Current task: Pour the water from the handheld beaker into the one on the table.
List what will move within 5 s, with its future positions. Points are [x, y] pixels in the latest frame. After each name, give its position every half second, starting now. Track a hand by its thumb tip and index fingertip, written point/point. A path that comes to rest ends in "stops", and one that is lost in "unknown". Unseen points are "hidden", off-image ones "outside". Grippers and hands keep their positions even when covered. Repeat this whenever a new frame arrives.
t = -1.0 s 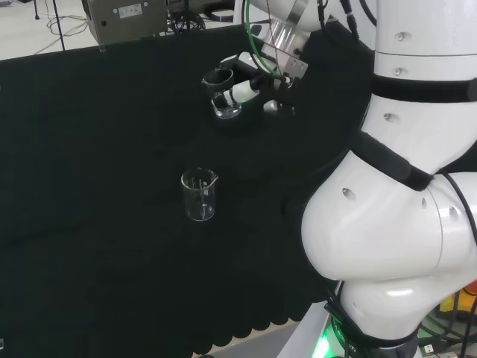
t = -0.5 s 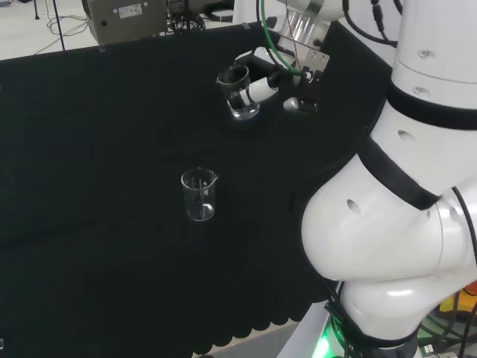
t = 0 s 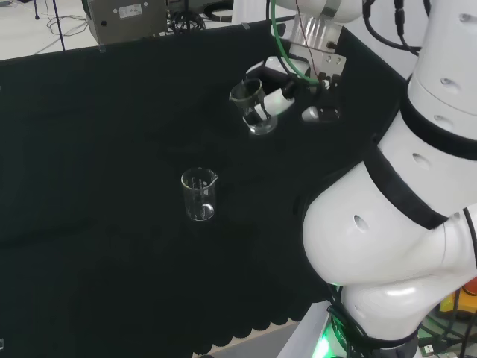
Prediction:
clear glass beaker: [254, 107] [253, 137] [243, 152] [237, 160] [237, 159] [233, 159] [227, 159] stops
five-fingered robot hand: [248, 120]/[245, 85] [249, 154]/[237, 118] [240, 169]/[225, 134] [235, 177]/[218, 143] [234, 177]/[218, 143] [230, 177]/[212, 144] [226, 177]/[206, 147] [224, 178]/[203, 148] [226, 176]/[205, 148] [225, 175]/[204, 149] [222, 176]/[201, 150]

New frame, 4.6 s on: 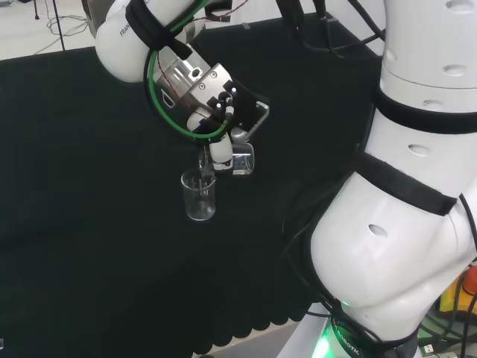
clear glass beaker: [226, 160] [223, 160] [222, 160] [223, 159] [221, 159] [221, 158] [219, 159] [218, 158] [218, 158] [216, 154] [215, 146]
five-fingered robot hand: [224, 175]/[203, 149] [221, 176]/[201, 150] [219, 177]/[199, 151] [221, 176]/[200, 151] [219, 177]/[199, 151] [218, 177]/[198, 151] [215, 177]/[197, 151] [214, 175]/[196, 150] [214, 175]/[195, 149] [214, 172]/[194, 144] [216, 163]/[193, 135]

